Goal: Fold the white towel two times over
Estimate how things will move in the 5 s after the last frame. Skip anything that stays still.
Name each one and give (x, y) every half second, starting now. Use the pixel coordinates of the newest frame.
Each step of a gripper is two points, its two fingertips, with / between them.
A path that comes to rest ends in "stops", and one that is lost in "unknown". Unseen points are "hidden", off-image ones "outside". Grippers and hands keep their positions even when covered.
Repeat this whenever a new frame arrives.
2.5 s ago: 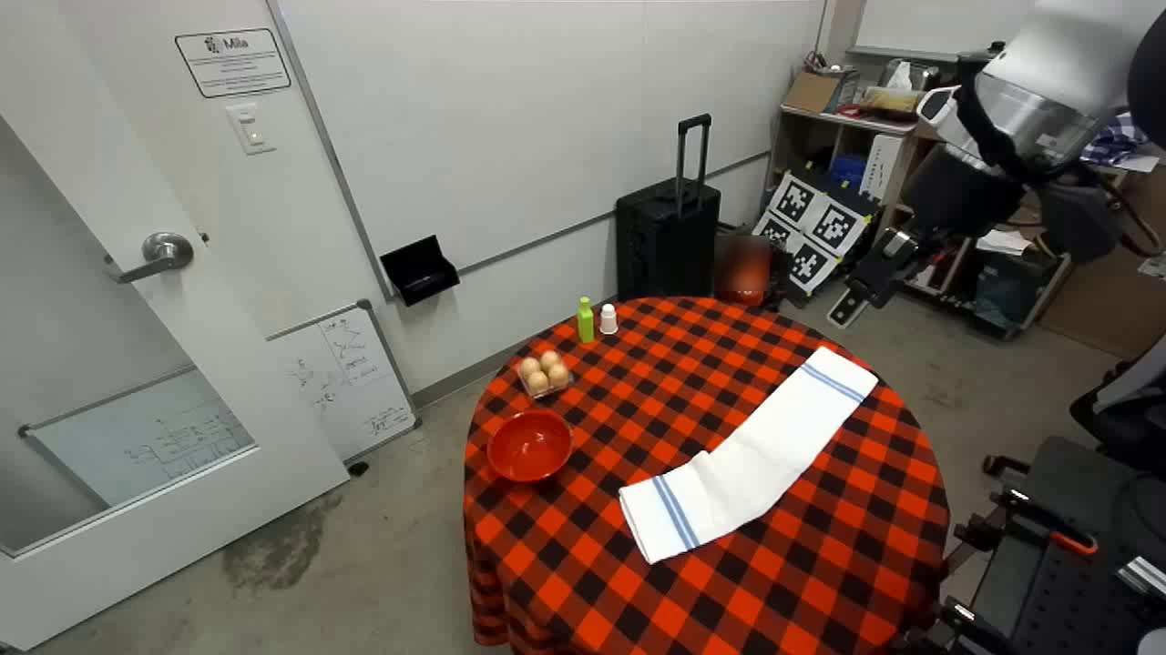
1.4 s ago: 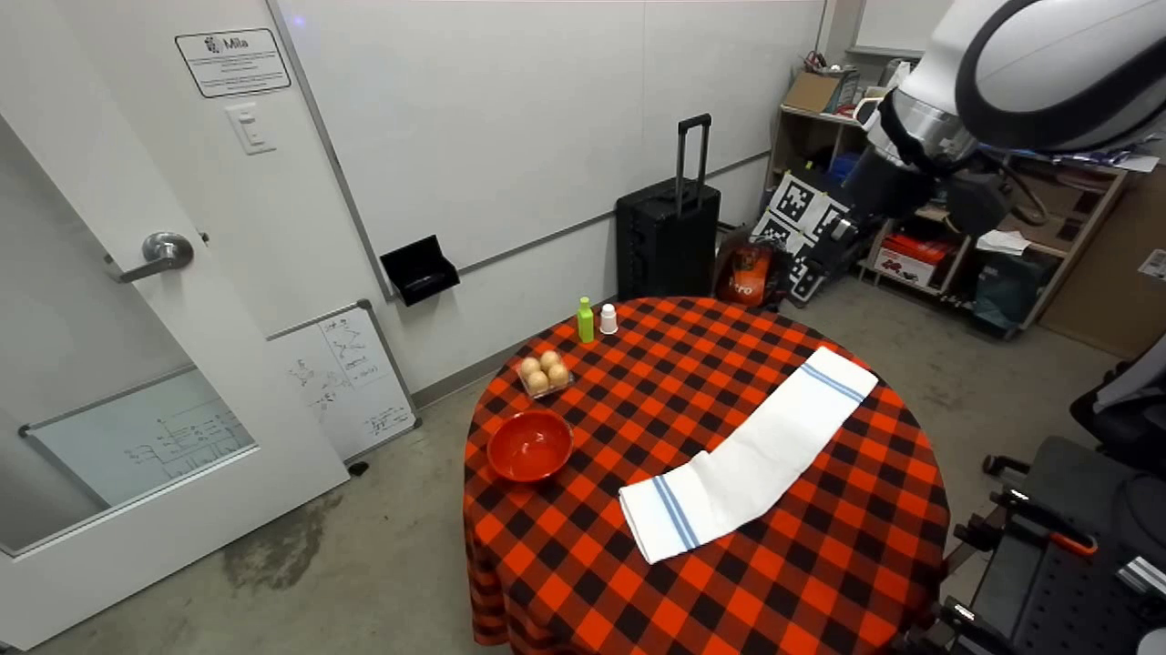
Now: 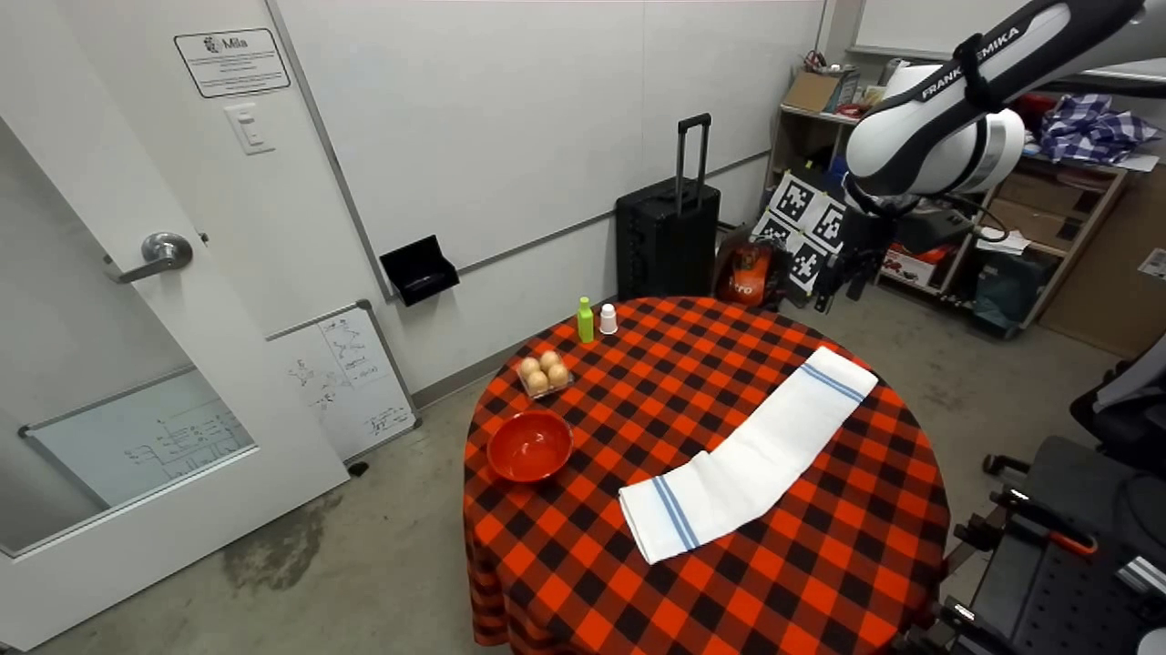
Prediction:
gripper: (852, 298)/(822, 312) (845, 304)/(817, 318) (833, 315)/(811, 329) (844, 318)/(821, 330) (839, 328)/(817, 341) (844, 323)/(822, 337) (864, 335)/(840, 345) (860, 343)/(837, 351) (855, 354)/(832, 362) (853, 359)/(829, 367) (850, 364)/(827, 372)

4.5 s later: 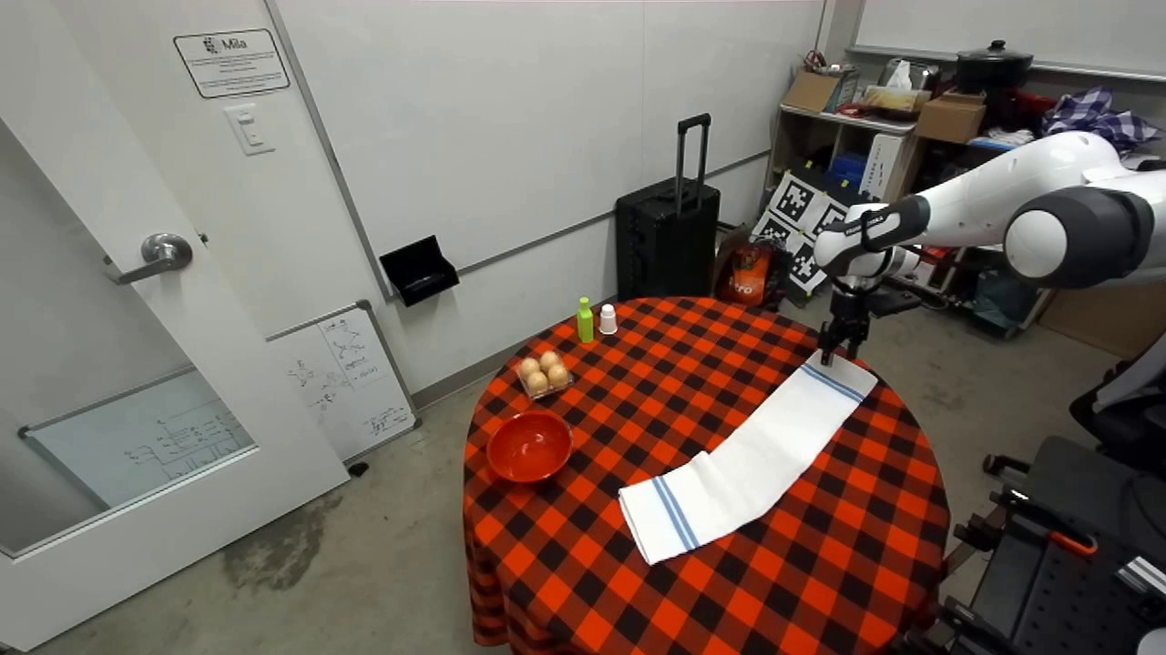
white towel with blue stripes: (751, 460) (751, 460) (751, 460) (752, 455) (757, 440) (765, 419) (777, 394) (779, 382) (768, 387) (762, 393) (753, 398)
gripper: (853, 359)/(829, 367) (850, 364)/(827, 372) (842, 367)/(830, 372) (834, 366)/(832, 366) (829, 340)/(828, 340) (839, 307)/(838, 307) (857, 275)/(855, 275) (833, 268)/(831, 268) (789, 280)/(787, 280) (769, 296)/(768, 296) (736, 301)/(735, 301)

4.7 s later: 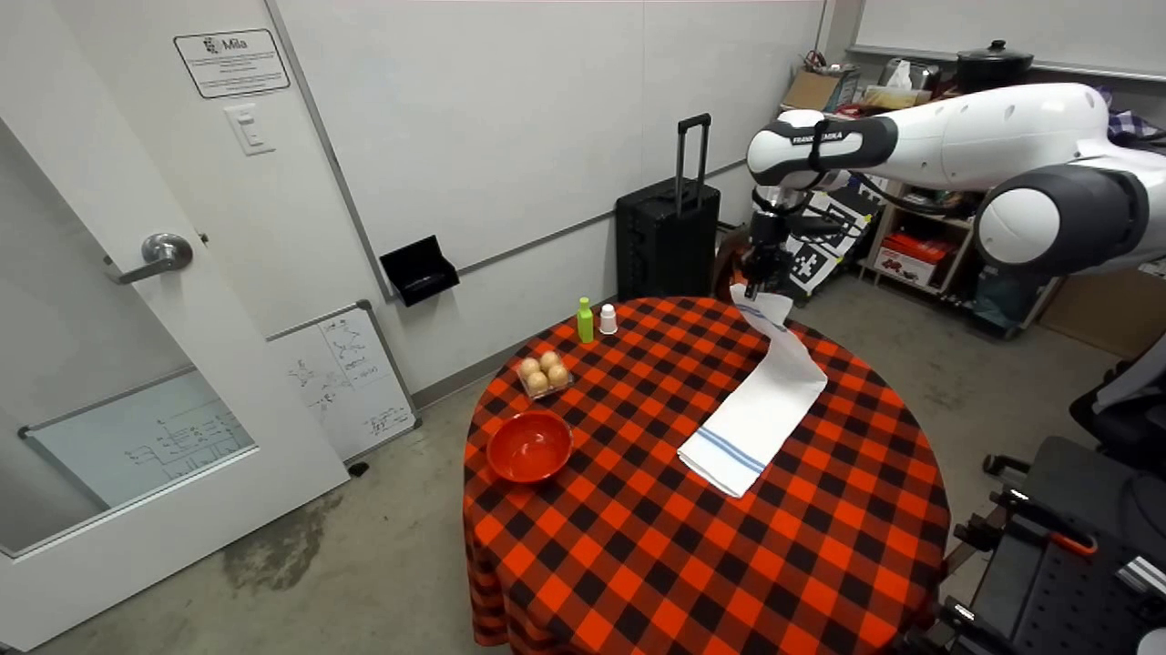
white towel with blue stripes: (758, 397) (749, 398) (750, 392) (751, 385) (752, 378) (759, 377) (762, 375) (763, 372) (763, 370) (757, 378) (750, 387)
gripper: (754, 300)/(753, 300) (731, 304)/(730, 304) (749, 317)/(748, 317) (750, 300)/(749, 300) (754, 283)/(752, 283) (768, 271)/(766, 271) (782, 256)/(781, 255) (788, 235)/(786, 234) (790, 231)/(788, 230) (764, 249)/(762, 249) (745, 283)/(744, 282)

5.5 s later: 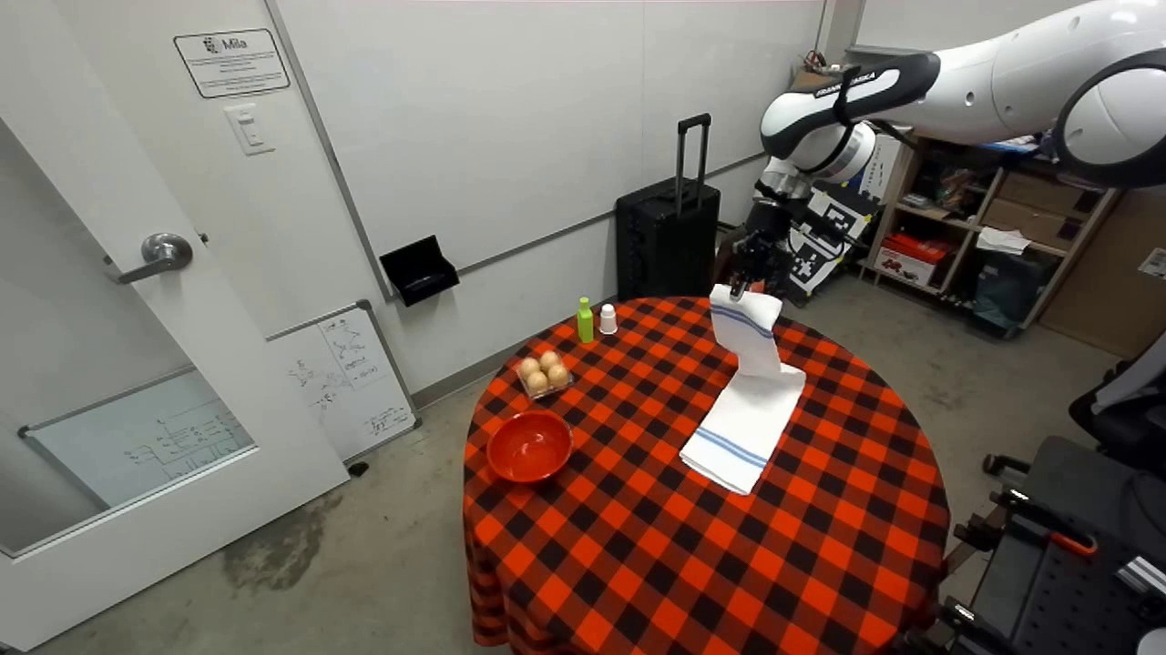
white towel with blue stripes: (745, 395) (742, 408) (744, 419) (745, 424) (745, 417) (744, 416) (743, 417) (741, 423) (740, 429) (737, 435) (736, 438)
gripper: (739, 302)/(738, 302) (724, 335)/(723, 335) (735, 373)/(734, 373) (760, 379)/(759, 379) (756, 364)/(755, 364) (752, 362)/(751, 362) (750, 365)/(749, 365) (729, 385)/(728, 385) (717, 408)/(716, 408) (712, 417)/(698, 416) (718, 381)/(694, 376)

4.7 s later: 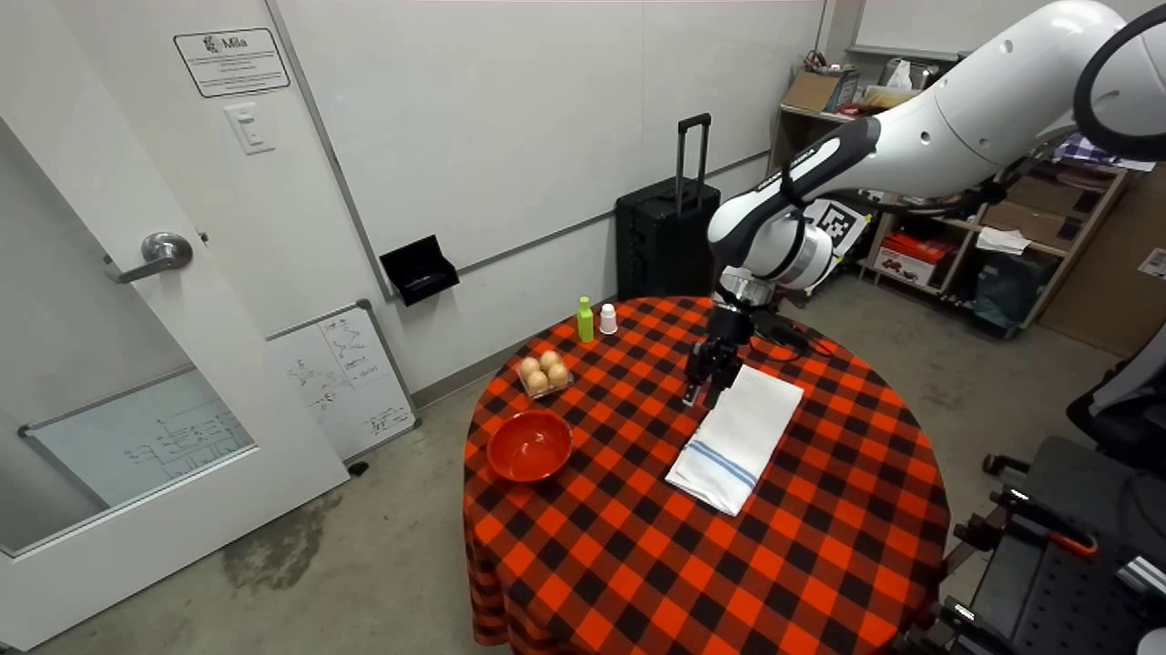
white towel with blue stripes: (736, 438) (736, 438) (736, 438) (736, 438) (736, 438) (736, 438) (736, 438) (736, 438) (736, 437) (744, 415) (754, 379)
gripper: (710, 409)/(692, 407) (732, 367)/(708, 364) (776, 352)/(755, 353) (791, 355)/(771, 358) (794, 365)/(774, 372) (786, 374)/(767, 380) (785, 379)/(766, 385) (780, 386)/(768, 391) (774, 389)/(773, 389) (777, 366)/(776, 366) (784, 327)/(783, 327)

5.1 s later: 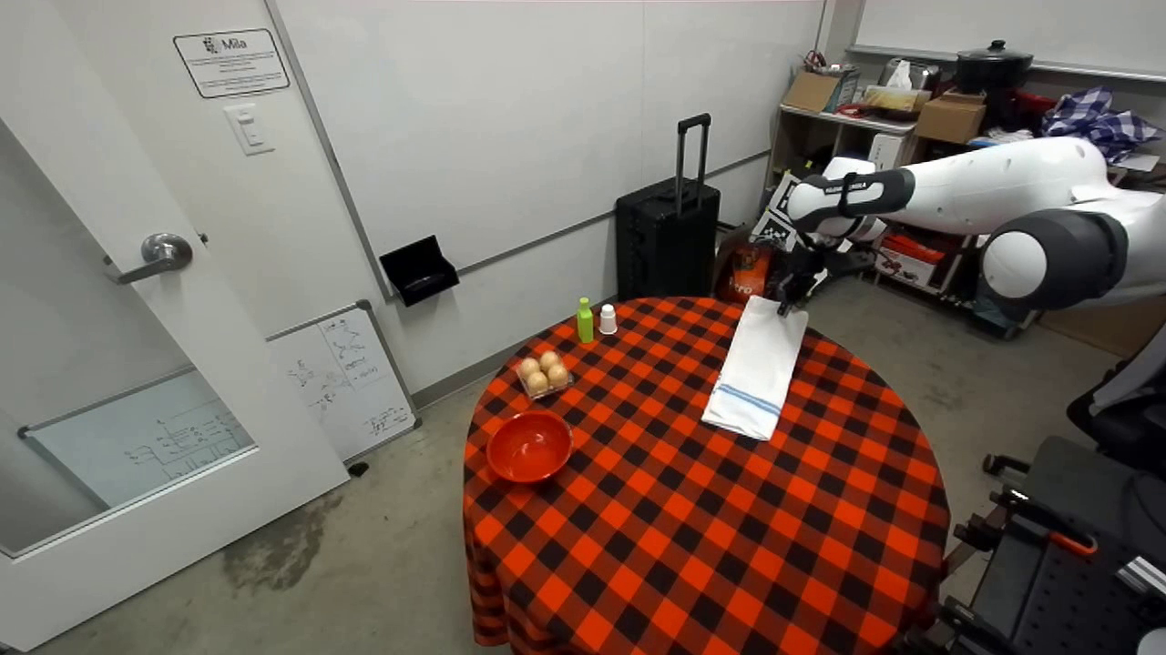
white towel with blue stripes: (756, 369) (752, 368) (747, 382) (747, 384) (747, 382) (747, 383) (747, 393) stops
gripper: (785, 316)/(784, 317) (774, 318)/(773, 318) (750, 345)/(749, 345) (745, 352)/(744, 352) (753, 347)/(752, 347) (761, 354)/(760, 354) (758, 383)/(757, 383) (731, 381)/(730, 381) (742, 387)/(741, 387) (755, 383)/(754, 384) (760, 389)/(757, 389)

